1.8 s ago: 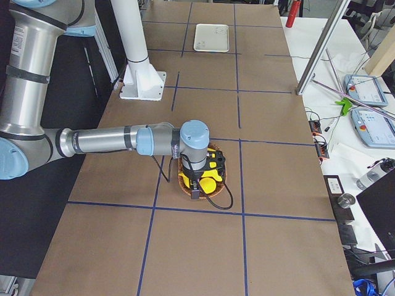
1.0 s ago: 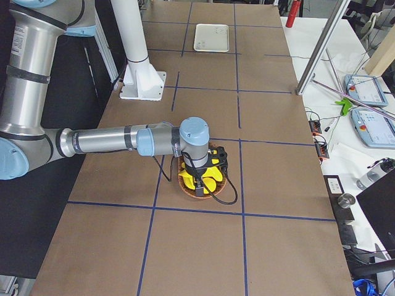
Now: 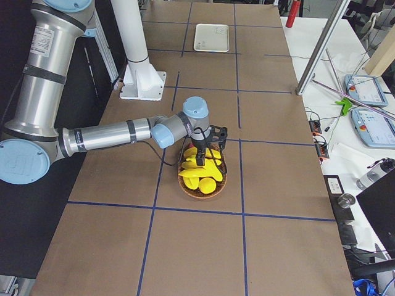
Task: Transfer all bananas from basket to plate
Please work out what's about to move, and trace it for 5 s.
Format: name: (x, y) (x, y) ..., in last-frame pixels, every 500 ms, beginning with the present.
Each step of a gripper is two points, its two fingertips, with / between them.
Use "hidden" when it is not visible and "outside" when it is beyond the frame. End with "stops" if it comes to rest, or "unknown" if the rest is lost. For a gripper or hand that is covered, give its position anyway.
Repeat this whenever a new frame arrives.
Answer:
yellow banana: (209, 168) (209, 168) (209, 168) (209, 168) (210, 164) (212, 158) (216, 142) (221, 121) (225, 101) (223, 89) (222, 77)
robot's left gripper: outside outside outside outside outside outside outside/(211, 0) outside/(220, 1) (226, 1)/(224, 6) (229, 11)/(229, 14) (225, 26)/(225, 28)
robot's right gripper: (206, 148)/(203, 164) (201, 153)/(197, 167) (200, 158)/(197, 170) (200, 159)/(198, 169) (200, 160)/(199, 167) (202, 153)/(201, 160) (211, 138)/(212, 145) (216, 119)/(219, 126) (218, 97)/(220, 103) (218, 79)/(219, 85) (215, 70)/(215, 75)

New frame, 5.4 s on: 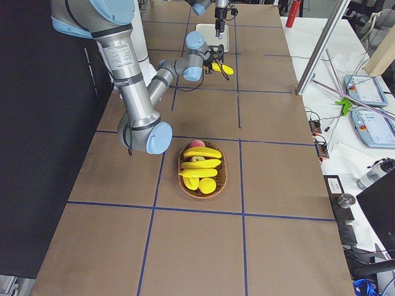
yellow banana: (220, 68) (218, 65) (216, 62) (214, 58) (213, 58) (212, 57) (212, 56) (212, 54) (212, 52) (213, 41) (214, 31)
robot's left gripper: (217, 37)/(220, 39) (214, 47)/(221, 49) (212, 51)/(220, 52) (210, 57)/(218, 58) (210, 59)/(216, 60) (210, 60)/(215, 61) (211, 61)/(214, 61) (211, 60)/(214, 61) (214, 56)/(217, 56) (216, 44)/(218, 45) (216, 33)/(218, 34)
robot's right gripper: (212, 65)/(212, 71) (209, 61)/(209, 67) (207, 57)/(207, 63) (205, 54)/(205, 60) (204, 54)/(204, 59) (203, 53)/(203, 59) (201, 52)/(201, 58) (198, 44)/(198, 59) (198, 55)/(197, 71) (207, 78)/(205, 93) (209, 104)/(209, 120)

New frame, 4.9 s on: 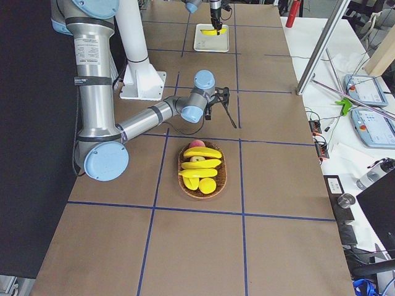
yellow banana: (202, 152) (202, 152) (202, 152) (202, 152) (202, 152) (202, 152) (202, 152) (202, 152) (202, 153) (203, 150) (207, 135)
robot's left gripper: (216, 34)/(218, 36) (219, 27)/(221, 28) (218, 25)/(220, 27) (217, 24)/(220, 27) (219, 15)/(223, 17) stops
robot's right gripper: (209, 101)/(209, 117) (207, 123)/(210, 139) (207, 128)/(209, 144) (207, 128)/(210, 144) (206, 133)/(208, 149) (202, 139)/(203, 154) (198, 142)/(200, 154) (195, 147)/(197, 157) (193, 149)/(195, 158) (194, 150)/(195, 156) (195, 137)/(196, 144)

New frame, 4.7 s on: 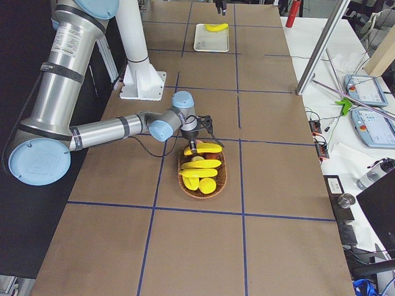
yellow banana: (203, 149) (209, 129) (215, 110) (216, 87) (217, 65) (216, 58) (216, 54) (215, 52) (215, 50) (216, 48) (216, 40)
robot's left gripper: (219, 14)/(223, 16) (219, 16)/(223, 17) (220, 21)/(222, 22) (223, 30)/(226, 30) (224, 39)/(229, 37) (224, 41)/(229, 39) (216, 52)/(220, 50) (213, 57)/(217, 55) (214, 57)/(216, 57) (216, 55)/(218, 55) (219, 46)/(221, 46)
robot's right gripper: (194, 147)/(195, 153) (197, 131)/(198, 138) (206, 106)/(207, 113) (207, 79)/(208, 86) (206, 62)/(207, 68) (208, 53)/(208, 60) (206, 49)/(206, 55) (205, 48)/(205, 54) (205, 46)/(205, 55) (205, 44)/(205, 59) (212, 60)/(210, 74)

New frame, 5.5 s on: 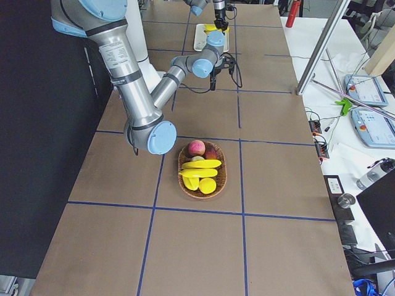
robot's left gripper: (220, 36)/(223, 36) (220, 30)/(223, 31) (220, 28)/(223, 30) (221, 20)/(227, 23) (219, 22)/(225, 25) (217, 25)/(222, 28) stops
robot's right gripper: (214, 76)/(213, 89) (211, 85)/(211, 97) (211, 85)/(211, 98) (211, 87)/(211, 99) (203, 107)/(206, 120) (194, 132)/(199, 146) (192, 146)/(197, 161) (194, 148)/(199, 162) (195, 153)/(199, 166) (195, 156)/(199, 169) (195, 157)/(198, 167)

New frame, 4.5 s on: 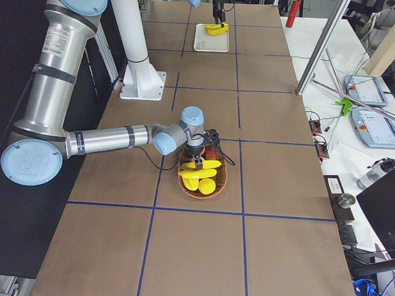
yellow banana: (201, 165) (201, 163) (201, 161) (201, 160) (207, 137) (214, 111) (215, 87) (212, 73) (208, 59) (206, 51) (205, 50)
robot's left gripper: (217, 25)/(222, 28) (217, 25)/(222, 28) (216, 25)/(222, 28) (217, 25)/(222, 28) (216, 26)/(221, 29) (218, 30)/(222, 32) (218, 38)/(222, 38) (213, 43)/(218, 43) (209, 47)/(215, 46) (206, 50)/(212, 49) (206, 51)/(211, 50)
robot's right gripper: (195, 156)/(199, 169) (195, 157)/(198, 167) (195, 159)/(198, 166) (196, 160)/(197, 166) (198, 145)/(200, 151) (206, 117)/(208, 123) (207, 78)/(208, 84) (201, 62)/(202, 68) (199, 54)/(200, 60) (197, 50)/(197, 55) (197, 48)/(197, 54)

